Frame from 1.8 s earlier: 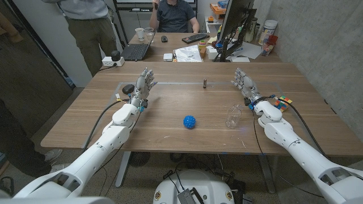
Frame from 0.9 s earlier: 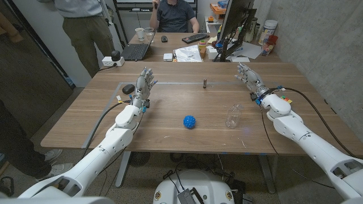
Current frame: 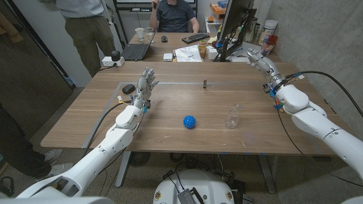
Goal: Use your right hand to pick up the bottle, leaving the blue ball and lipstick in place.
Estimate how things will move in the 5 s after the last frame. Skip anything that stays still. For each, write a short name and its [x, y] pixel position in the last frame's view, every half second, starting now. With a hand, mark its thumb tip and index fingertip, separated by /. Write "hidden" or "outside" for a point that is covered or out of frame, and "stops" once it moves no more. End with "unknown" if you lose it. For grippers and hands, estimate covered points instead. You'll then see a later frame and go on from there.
white paper cup: [140, 34] [140, 34] [140, 34] [140, 34] [140, 34] [140, 34] [140, 34] [136, 20] [134, 20] [135, 27] [137, 33]
left robot hand: [159, 82]/[147, 67] [160, 82]/[148, 68] [162, 82]/[150, 68] [163, 83]/[151, 68] [165, 83]/[153, 69] [166, 82]/[154, 68] [167, 82]/[155, 67] [167, 81]/[154, 67] stops
right robot hand: [247, 63]/[249, 49] [256, 49]/[264, 44] [263, 50]/[273, 41] [271, 50]/[283, 39] [278, 51]/[293, 36] [278, 57]/[299, 40] [275, 62]/[299, 44] [267, 69]/[294, 50] [259, 75]/[289, 58] [252, 82]/[282, 66] [246, 88]/[274, 73]
standing person's left hand (as seen in image): outside outside outside outside [100, 12]/[104, 16] [135, 30]/[140, 34] [142, 33]/[145, 35] [137, 20]/[140, 22] [136, 19]/[139, 21] [137, 25]/[139, 27] [138, 32]/[141, 34]
standing person's right hand (as seen in image): outside outside outside outside outside [101, 1]/[102, 4] [113, 2]/[112, 6] stops

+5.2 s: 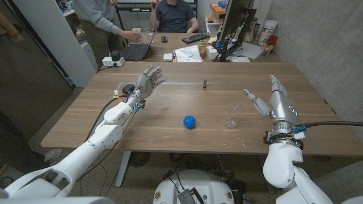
right robot hand: [244, 90]/[272, 75] [241, 96]/[268, 81] [238, 101]/[263, 87] [236, 105]/[259, 92] [233, 110]/[256, 97] [232, 115]/[254, 102] [229, 119]/[251, 106] [225, 120]/[249, 110] [223, 114]/[246, 106] [219, 112]/[237, 103] [216, 117]/[231, 103]
standing person's left hand (as seen in image): [139, 33]/[141, 35] [124, 30]/[126, 34] [110, 27]/[111, 33] [107, 27]/[108, 33] [107, 28]/[108, 33] [106, 30]/[108, 35] [105, 31]/[107, 36] [104, 31]/[105, 36] stops
standing person's right hand (as seen in image): [115, 2]/[113, 5] outside outside outside outside outside outside outside [108, 0]/[106, 1] [113, 1]/[112, 5] [115, 2]/[114, 7]

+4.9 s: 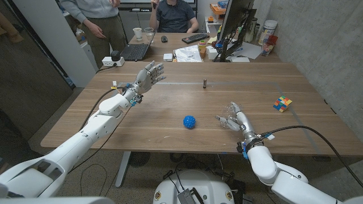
clear plastic bottle: [227, 116] [225, 117] [227, 116] [230, 112] [235, 106] [238, 100] [240, 95] [242, 90] [244, 84] [246, 78] [247, 74]
right robot hand: [216, 117]/[231, 103] [215, 119]/[227, 105] [217, 117]/[229, 104] [220, 112]/[234, 101] [223, 106]/[240, 95] [225, 101]/[243, 88] [227, 96]/[246, 83] [228, 91]/[248, 78] [231, 86]/[251, 71] [233, 80]/[254, 65] [234, 76]/[255, 60]
standing person's left hand (as seen in image): [103, 32]/[106, 37] [102, 32]/[105, 38] [101, 34]/[103, 38] [81, 41]/[83, 46] [70, 45]/[72, 50] [62, 47]/[64, 53] [69, 44]/[71, 50] [82, 41]/[84, 46] [83, 40]/[85, 45] [71, 43]/[73, 48] [59, 46]/[61, 52]
standing person's right hand (as seen in image): [115, 2]/[113, 7] [115, 3]/[114, 8] [117, 14]/[119, 18] [121, 32]/[124, 36] [105, 36]/[108, 39] [102, 38]/[106, 41] [109, 35]/[113, 38] [121, 31]/[123, 35] [121, 32]/[123, 35] [110, 36]/[113, 39] [99, 40]/[102, 43]

